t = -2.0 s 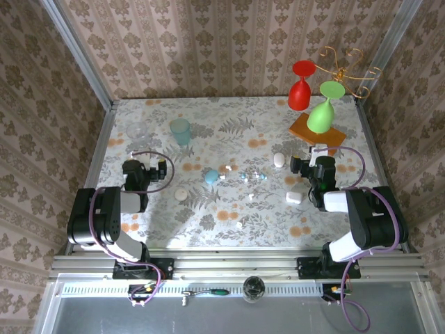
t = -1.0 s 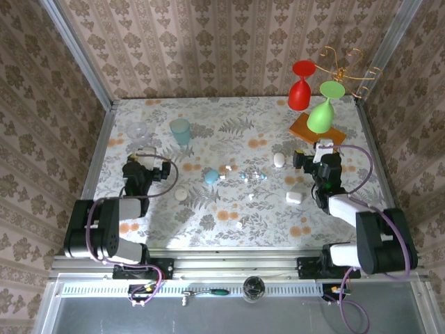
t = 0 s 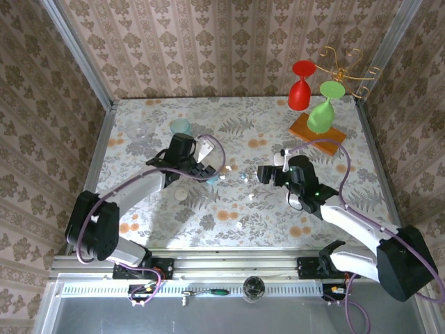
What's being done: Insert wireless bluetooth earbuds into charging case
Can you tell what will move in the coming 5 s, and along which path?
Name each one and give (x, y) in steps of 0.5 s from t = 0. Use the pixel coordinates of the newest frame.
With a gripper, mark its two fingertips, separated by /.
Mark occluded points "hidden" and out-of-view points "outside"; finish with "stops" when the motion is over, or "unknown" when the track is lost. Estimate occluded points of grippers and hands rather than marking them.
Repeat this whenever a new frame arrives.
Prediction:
blue charging case: (211, 177) hidden hidden (213, 168) (225, 167) (231, 166) (234, 166) (240, 164) (243, 159) (245, 152) (245, 149)
robot's left gripper: (194, 150)/(211, 166) (201, 163)/(216, 175) (205, 172)/(214, 179) (207, 169)/(213, 174) (228, 165)/(231, 173) (234, 167)/(236, 176) (237, 168)/(240, 176) (233, 162)/(239, 178) (232, 147)/(239, 163) (240, 143)/(245, 158) (247, 144)/(250, 157)
robot's right gripper: (262, 165)/(285, 163) (258, 170)/(280, 171) (258, 170)/(279, 173) (259, 166)/(279, 172) (247, 167)/(259, 174) (241, 169)/(248, 174) (239, 168)/(245, 173) (242, 166)/(244, 168) (253, 152)/(254, 155) (253, 147)/(253, 150) (253, 147)/(252, 150)

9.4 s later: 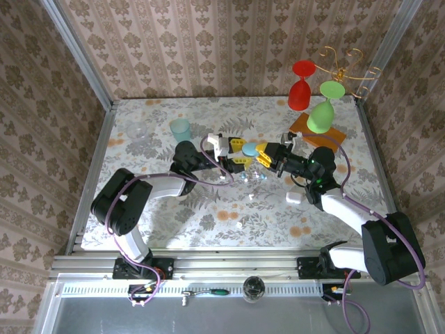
blue charging case: (250, 150) (250, 149) (250, 149) (251, 149) (244, 155) (237, 158) (236, 159) (236, 160) (237, 161) (237, 162) (232, 159)
robot's left gripper: (251, 145)/(253, 158) (252, 144)/(254, 157) (254, 145)/(255, 157) (254, 146)/(255, 156) (247, 154)/(249, 162) (238, 157)/(239, 165) (238, 157)/(239, 166) (238, 158)/(239, 167) (240, 162)/(240, 171) stops
robot's right gripper: (258, 147)/(257, 150) (258, 147)/(257, 150) (258, 147)/(257, 150) (258, 147)/(257, 150) (261, 142)/(268, 150) (245, 167)/(263, 155) (242, 165)/(260, 151) (243, 156)/(262, 143) (244, 156)/(257, 145) (242, 157)/(247, 152) (243, 157)/(253, 145)

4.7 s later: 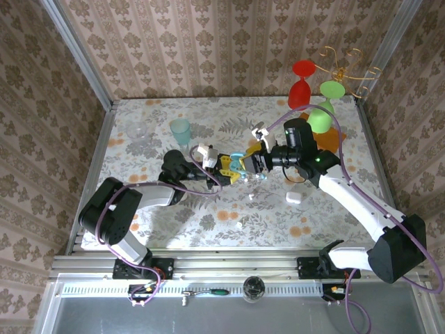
blue charging case: (237, 162) (229, 157) (221, 151) (214, 147) (210, 145) (207, 143) (207, 143) (207, 143) (208, 144) (218, 146) (226, 150)
robot's left gripper: (241, 164)/(241, 173) (239, 161)/(240, 170) (227, 155)/(229, 163) (213, 148)/(216, 156) (209, 145)/(211, 152) (208, 145)/(211, 152) (208, 145)/(211, 153) (208, 145)/(211, 153) (209, 146)/(212, 153) (220, 149)/(222, 156) (228, 152)/(230, 160)
robot's right gripper: (240, 158)/(247, 150) (252, 158)/(263, 146) (275, 160)/(290, 159) (266, 174)/(279, 171) (262, 175)/(270, 171) (262, 175)/(268, 171) (260, 174)/(267, 170) (265, 174)/(269, 172) (266, 173)/(270, 171) (256, 162)/(260, 161) (236, 158)/(240, 156)

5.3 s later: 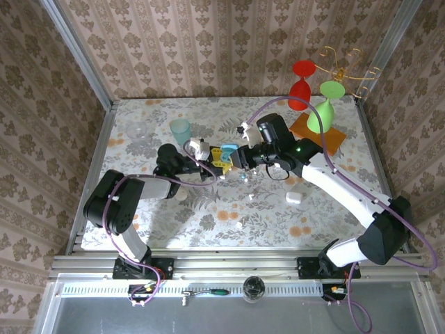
blue charging case: (229, 153) (229, 154) (229, 153) (222, 149) (211, 147) (207, 148) stops
blue earbud: hidden hidden hidden (221, 150) (215, 151) (210, 151) stops
robot's left gripper: (231, 155)/(232, 163) (232, 155)/(233, 164) (231, 154)/(232, 163) (222, 149)/(224, 157) (213, 149)/(216, 157) (207, 148)/(210, 156) stops
robot's right gripper: (231, 156)/(234, 155) (232, 154)/(235, 153) (232, 154)/(237, 152) (246, 156)/(257, 152) (249, 163)/(259, 163) (237, 166)/(247, 166) (237, 170)/(246, 170) (236, 181)/(245, 181) (240, 169)/(248, 170) (240, 173)/(245, 174) (240, 174)/(244, 174)

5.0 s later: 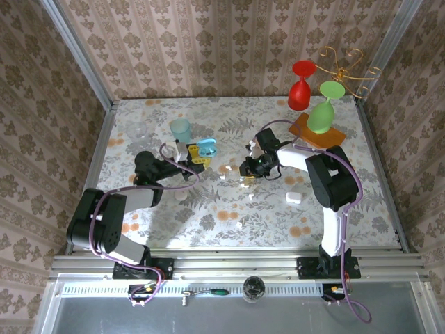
blue charging case: (207, 148) (217, 146) (228, 144) (234, 143) (235, 144) (235, 144) (235, 143) (235, 142) (235, 141) (235, 139) (235, 137)
blue earbud: (210, 151) (221, 149) (232, 146) hidden hidden hidden hidden hidden hidden hidden hidden
robot's left gripper: (208, 149)/(211, 157) (216, 147)/(220, 154) (228, 144)/(233, 151) (235, 143)/(239, 150) (236, 144)/(240, 151) (236, 145)/(241, 152) (236, 144)/(241, 151) (235, 142)/(240, 148) stops
robot's right gripper: (240, 174)/(244, 174) (248, 165)/(252, 165) (246, 146)/(251, 146) (237, 141)/(241, 140) (235, 143)/(239, 143) (233, 139)/(238, 139) stops

